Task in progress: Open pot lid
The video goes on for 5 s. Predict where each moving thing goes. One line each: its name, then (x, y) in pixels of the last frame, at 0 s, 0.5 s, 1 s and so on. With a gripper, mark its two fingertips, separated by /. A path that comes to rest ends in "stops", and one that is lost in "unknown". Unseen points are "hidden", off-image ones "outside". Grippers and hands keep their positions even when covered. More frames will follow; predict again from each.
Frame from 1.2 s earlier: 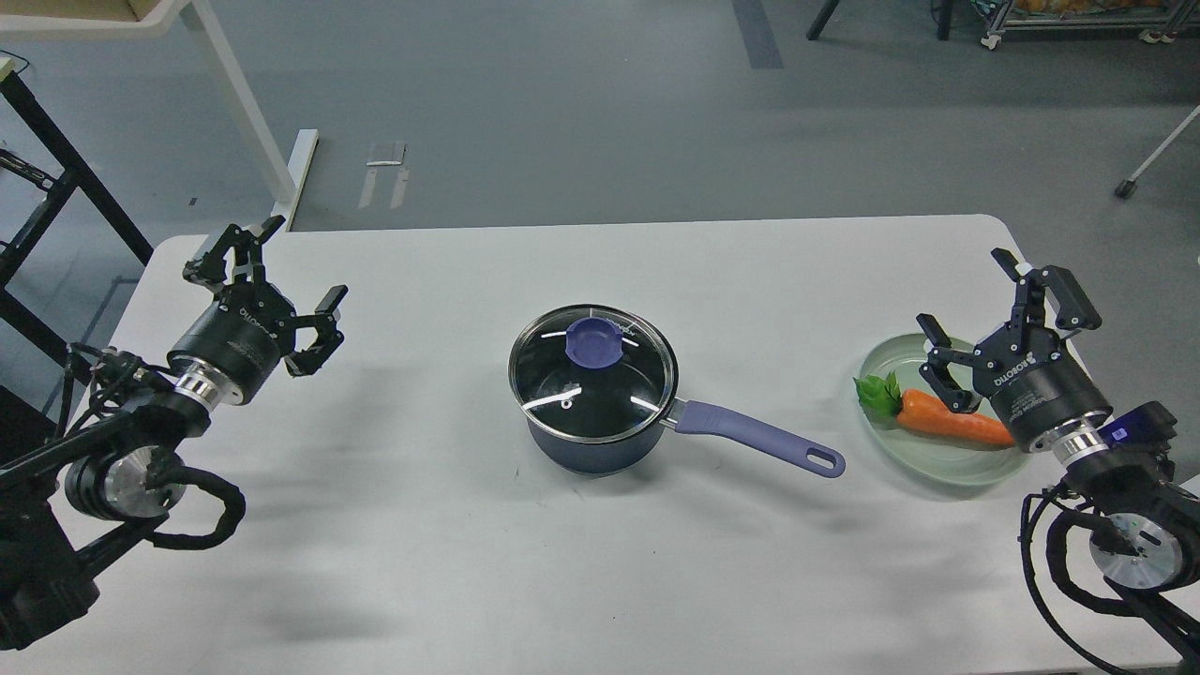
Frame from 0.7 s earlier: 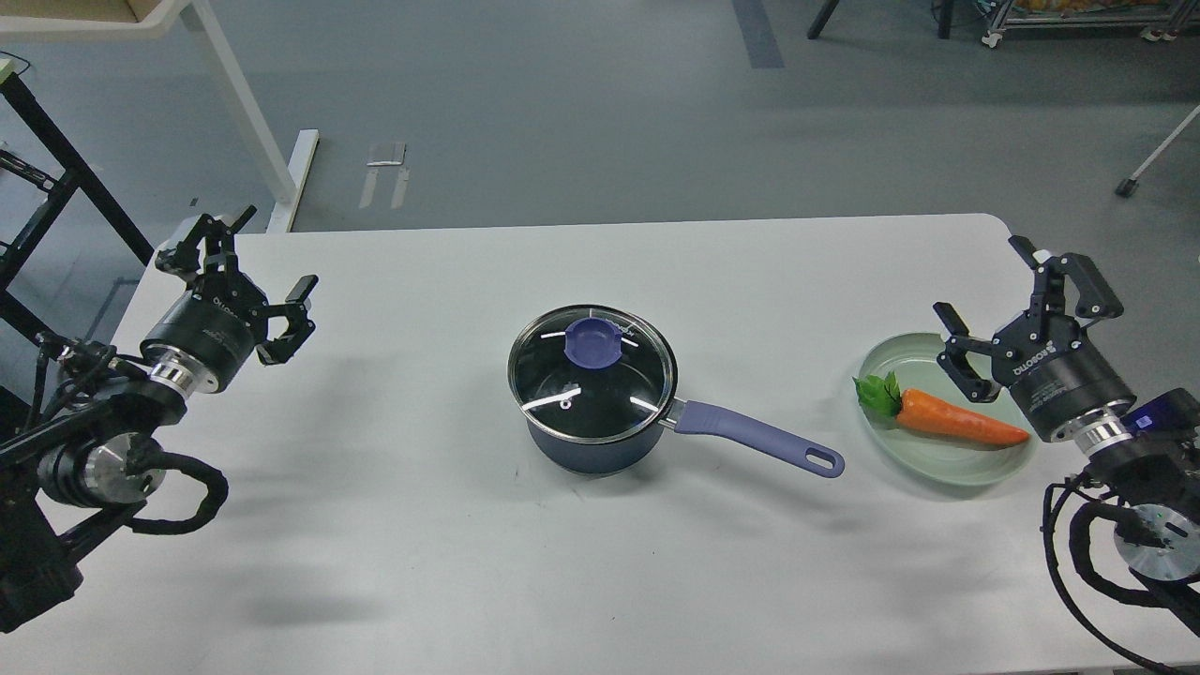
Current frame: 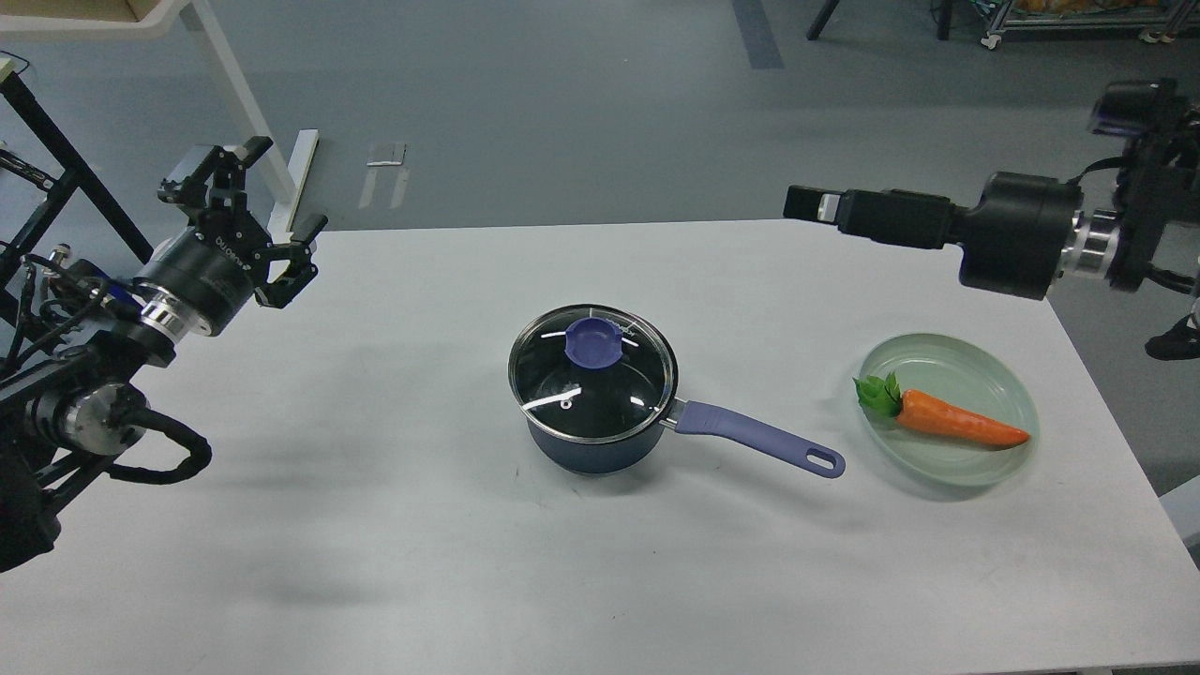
glass lid with blue knob: (593, 373) (593, 373) (593, 373) (593, 373) (593, 373) (593, 373) (593, 373) (593, 373) (593, 373) (542, 339) (401, 388)
robot's left gripper: (258, 141)/(311, 212) (266, 133)/(319, 206) (277, 133)/(328, 206) (289, 129)/(337, 202) (323, 122)/(356, 195) (559, 248)/(512, 215) (616, 363)/(584, 292) (615, 369)/(583, 303) (615, 357)/(603, 333) (555, 301)/(541, 279) (341, 337)/(324, 317)
robot's right gripper: (797, 192)/(825, 201) (727, 428)/(751, 371) (733, 453)/(753, 409) (748, 465)/(761, 435) (759, 455)/(764, 441) stops

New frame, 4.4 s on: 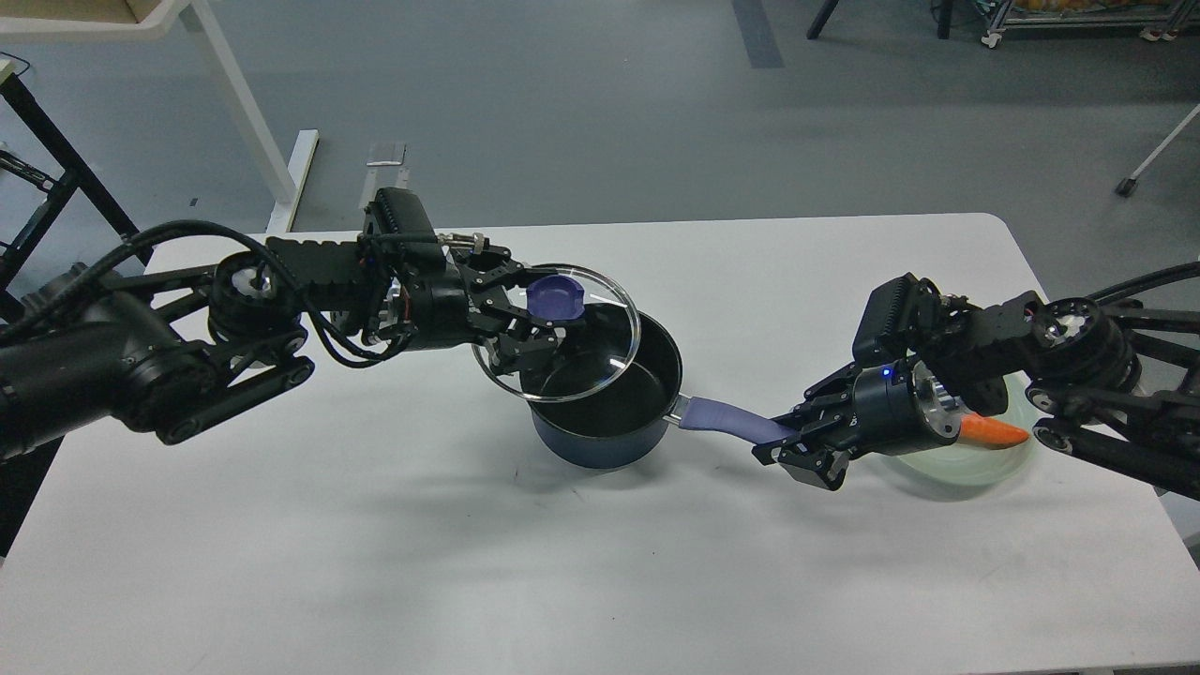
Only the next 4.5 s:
glass lid with blue knob: (557, 334) (416, 383) (283, 430) (286, 437) stops
robot's left gripper: (573, 313)/(560, 290) (356, 315)/(338, 295) (293, 409)/(273, 390) (304, 422)/(272, 395) (302, 435)/(255, 398) (310, 418)/(255, 380) (243, 188)/(242, 252) (193, 83)/(236, 164) (206, 81)/(258, 162) (290, 122)/(336, 198)
robot's right gripper: (761, 453)/(768, 438) (763, 451)/(769, 436) (763, 451)/(769, 436) (763, 450)/(770, 435) (763, 449)/(769, 434) (763, 449)/(770, 433) (763, 452)/(771, 434) (763, 471)/(785, 419) (760, 319)/(802, 291) (914, 82)/(888, 158)

